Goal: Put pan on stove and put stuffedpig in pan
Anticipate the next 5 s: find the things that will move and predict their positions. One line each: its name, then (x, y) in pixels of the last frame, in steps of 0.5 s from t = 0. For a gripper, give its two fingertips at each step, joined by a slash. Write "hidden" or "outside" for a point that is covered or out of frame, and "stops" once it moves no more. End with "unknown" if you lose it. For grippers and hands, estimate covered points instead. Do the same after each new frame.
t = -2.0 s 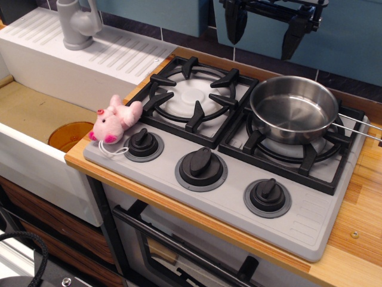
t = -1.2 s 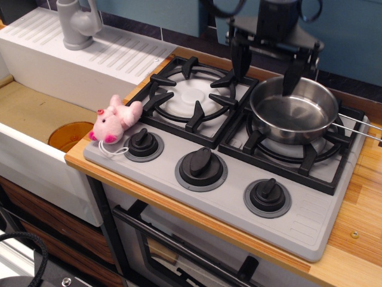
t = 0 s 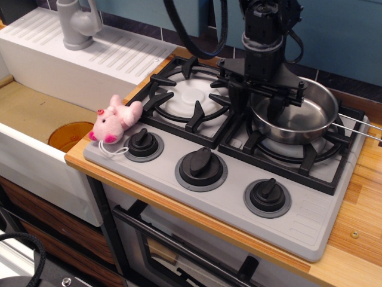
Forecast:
steel pan: (295, 111) (297, 114) (292, 117) (280, 82) (249, 53) (224, 55) (198, 57) (190, 72) (189, 84) stops
black gripper: (238, 111)/(272, 123) (246, 110)/(257, 114) (245, 106)/(255, 109) (231, 67)/(243, 70) (202, 39)/(214, 42) (179, 43)/(189, 47) (156, 46)/(164, 51) (152, 56)/(163, 61) (151, 50)/(172, 61) (148, 37)/(181, 53) (151, 34)/(186, 53)

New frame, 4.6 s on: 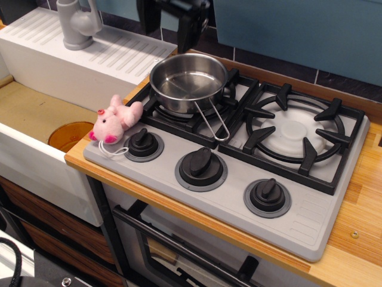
pink stuffed pig: (115, 120) (115, 120) (115, 120) (115, 120) (115, 119) (114, 118) (114, 117) (106, 112) (94, 71) (125, 30) (149, 21)
black gripper: (147, 34)/(183, 52) (152, 34)/(187, 53) (140, 45)/(174, 65) (102, 69)/(136, 91) (95, 88)/(126, 108) (97, 105)/(124, 122) (98, 123)/(122, 136) (92, 120)/(112, 133) (76, 78)/(100, 93) (106, 36)/(131, 52) (130, 26)/(154, 43)

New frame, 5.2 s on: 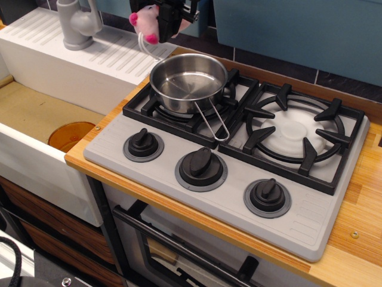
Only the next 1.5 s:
pink stuffed pig: (159, 20) (168, 27) (178, 53) (188, 79)
black gripper: (138, 25)/(163, 42) (144, 27)/(173, 44) (143, 25)/(178, 44) (142, 23)/(182, 44)

